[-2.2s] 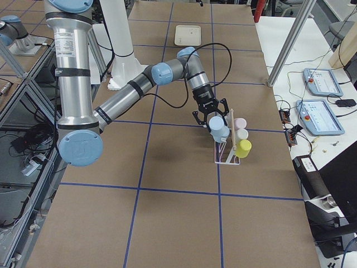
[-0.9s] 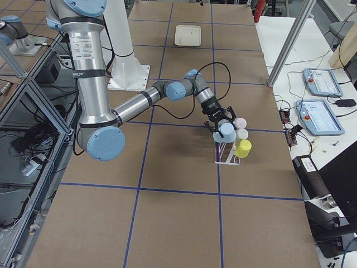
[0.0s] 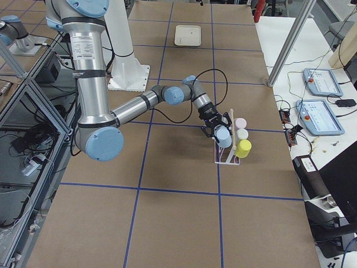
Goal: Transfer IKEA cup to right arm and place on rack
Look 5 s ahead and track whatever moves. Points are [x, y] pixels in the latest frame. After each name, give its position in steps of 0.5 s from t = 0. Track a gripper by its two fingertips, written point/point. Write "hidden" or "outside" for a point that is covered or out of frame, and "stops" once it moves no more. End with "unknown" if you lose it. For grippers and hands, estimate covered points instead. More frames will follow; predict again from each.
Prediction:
light blue cup: [224, 137] [223, 138] [222, 140] [222, 141] [222, 142] [223, 143] [220, 143] stops
robot's right gripper: [220, 143]/[231, 136] [219, 145]/[231, 138] [219, 145]/[230, 138] [218, 146]/[229, 139] [219, 146]/[230, 139] [216, 145]/[230, 136] [220, 139]/[235, 129] [221, 143]/[241, 140] [209, 152]/[221, 161] [197, 169]/[203, 183] [186, 172]/[189, 189]

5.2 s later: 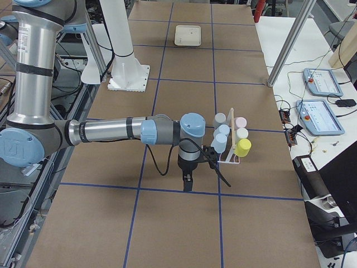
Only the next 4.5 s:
robot's left gripper: outside/[199, 0] outside outside outside outside outside stops

